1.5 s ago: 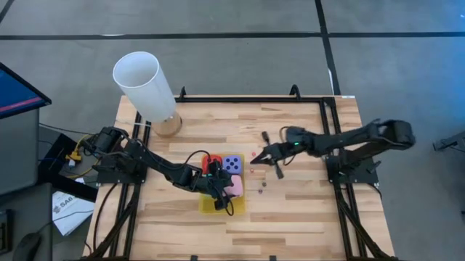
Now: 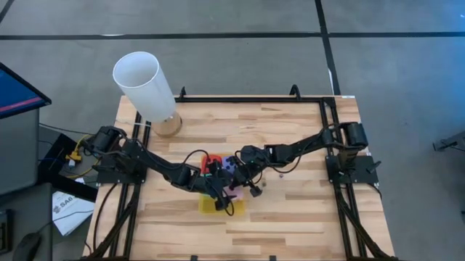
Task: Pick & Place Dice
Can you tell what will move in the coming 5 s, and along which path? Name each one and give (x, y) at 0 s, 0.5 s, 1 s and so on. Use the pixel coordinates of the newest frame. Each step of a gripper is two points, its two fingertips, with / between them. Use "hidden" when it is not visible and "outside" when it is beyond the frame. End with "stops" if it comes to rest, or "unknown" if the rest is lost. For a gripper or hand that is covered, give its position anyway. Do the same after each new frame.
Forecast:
robot's left gripper: (233, 176)/(236, 196) (227, 168)/(231, 188) (225, 169)/(229, 189) (226, 165)/(230, 182) (228, 146)/(231, 156) (236, 144)/(237, 150) (219, 141)/(219, 145) (200, 138)/(201, 143) (190, 131)/(191, 135) (187, 125)/(189, 129) (186, 122)/(188, 126)
robot's right gripper: (230, 188)/(230, 188) (229, 181)/(229, 181) (243, 173)/(243, 173) (254, 157)/(254, 157) (254, 155)/(254, 155) (253, 155)/(253, 155) (253, 154)/(253, 154) (251, 133)/(251, 133) (253, 129)/(253, 129) (252, 131)/(252, 131) (258, 138)/(258, 138)

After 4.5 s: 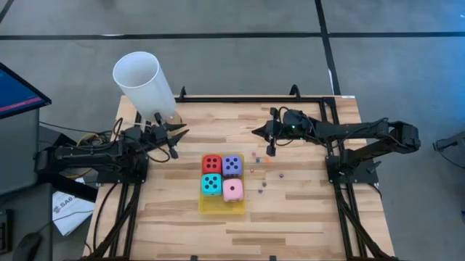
small pinkish-red die: (254, 154) (254, 154) (254, 154) (254, 154) (254, 154) (254, 154) (253, 154) (251, 154) (243, 153) (236, 154) (232, 161)
robot's right gripper: (252, 131)/(252, 131) (258, 138)/(258, 138) (253, 147)/(253, 147) (252, 153)/(253, 150) (252, 157)/(253, 149) (252, 158)/(253, 152) (253, 157)/(253, 153) (253, 156)/(253, 154) (247, 148)/(248, 146) (237, 155)/(236, 152) (233, 162)/(233, 159)

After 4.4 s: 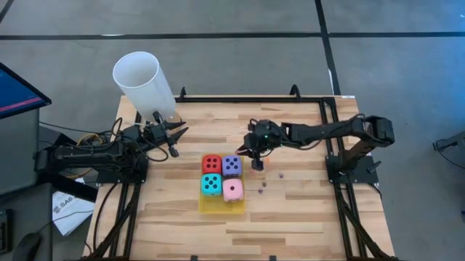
small pinkish-red die: (236, 152) (233, 159) (228, 170) (225, 180) (225, 183) hidden hidden hidden hidden hidden hidden
robot's right gripper: (238, 153)/(237, 151) (234, 159)/(234, 157) (232, 171)/(231, 169) (225, 183)/(225, 180) (225, 186)/(224, 177) (235, 177)/(234, 169) (255, 174)/(254, 167) (260, 175)/(260, 170) (256, 169)/(256, 164) stops

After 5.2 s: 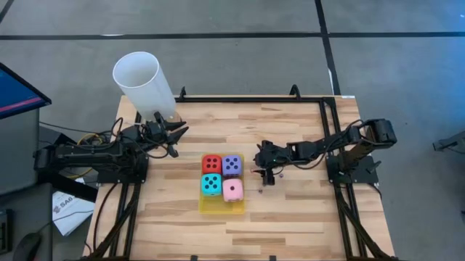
robot's right gripper: (253, 171)/(253, 161) (251, 174)/(251, 164) (251, 173)/(251, 167) (251, 171)/(251, 169) (250, 173)/(250, 170) (249, 175)/(249, 172) (234, 174)/(234, 171) (226, 176)/(226, 173) (225, 175)/(225, 172) (225, 177)/(224, 169) (229, 174)/(228, 167)

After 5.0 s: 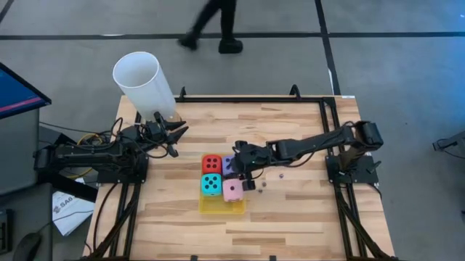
robot's right gripper: (229, 174)/(228, 167) (227, 168)/(227, 164) (233, 165)/(233, 164) (247, 157)/(247, 157) (264, 153)/(264, 153) (268, 160)/(268, 159) (266, 162)/(267, 157) (267, 163)/(269, 154) (267, 161)/(269, 152) (265, 162)/(268, 153) (264, 164)/(266, 155)

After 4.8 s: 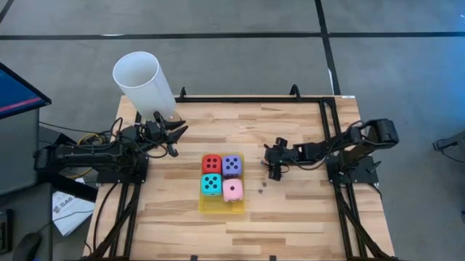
small orange die: hidden hidden hidden (259, 157) (247, 165) (232, 176) (225, 182) hidden (209, 206) stops
robot's right gripper: (264, 164)/(267, 155) (266, 163)/(267, 156) (266, 162)/(266, 159) (263, 160)/(264, 157) (247, 165)/(247, 162) (230, 177)/(230, 174) (225, 184)/(224, 178) (234, 181)/(234, 174) (253, 171)/(253, 169) (262, 169)/(262, 168) (266, 166)/(266, 166)

